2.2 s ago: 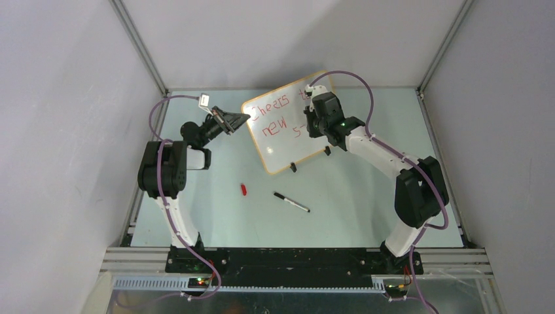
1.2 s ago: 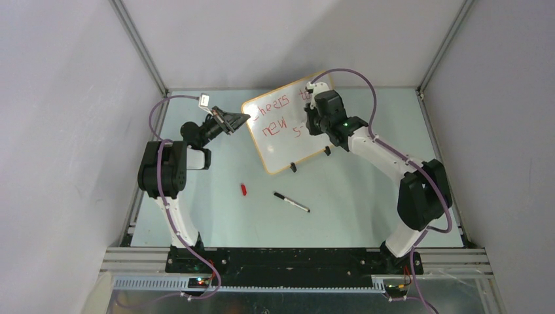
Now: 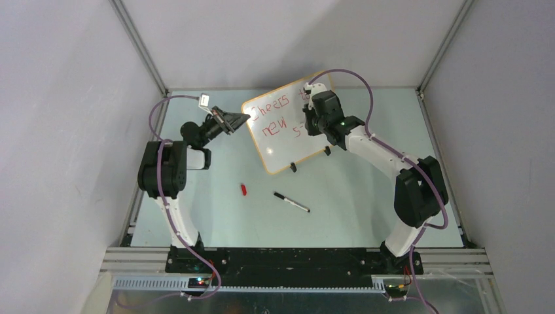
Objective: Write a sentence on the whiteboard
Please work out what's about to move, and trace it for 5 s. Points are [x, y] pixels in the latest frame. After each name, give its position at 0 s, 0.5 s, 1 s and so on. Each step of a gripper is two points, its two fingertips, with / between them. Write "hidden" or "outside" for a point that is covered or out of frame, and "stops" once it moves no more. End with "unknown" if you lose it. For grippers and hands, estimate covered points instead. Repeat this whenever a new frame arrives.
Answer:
red-ink marker: [308, 120] [308, 126] [309, 128] [310, 126] [313, 125] [323, 133] [325, 137] [326, 141] stops
robot's left gripper: [250, 115]/[250, 115] [250, 115]/[250, 115] [250, 115]/[250, 115] [250, 115]/[250, 115] [250, 115]/[250, 115] [248, 121]/[250, 122] [242, 129]/[250, 131] [256, 140]/[263, 142] [260, 142]/[262, 142] [261, 135]/[261, 135] [264, 139]/[264, 139]
robot's right gripper: [307, 125]/[309, 125] [310, 133]/[311, 133] [311, 135]/[312, 134] [311, 132]/[313, 132] [314, 130]/[315, 129] [321, 135]/[323, 135] [322, 147]/[324, 146] [325, 142]/[327, 141] stops

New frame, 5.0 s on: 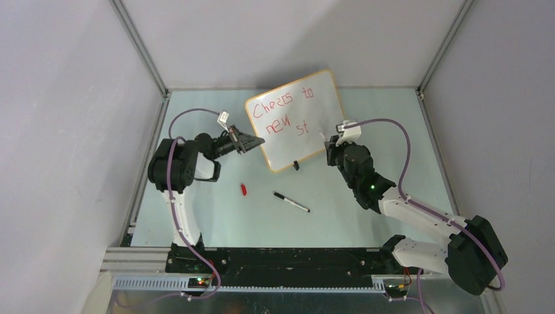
yellow-framed whiteboard: [297, 121] [297, 123] [297, 123] [297, 123] [299, 123] [305, 127] [307, 132] stops
robot's left gripper: [264, 140]/[264, 140] [259, 147]/[260, 147] [261, 147]/[268, 148] [268, 139]/[274, 140] [273, 140]/[273, 140] [277, 142]/[277, 142] stops

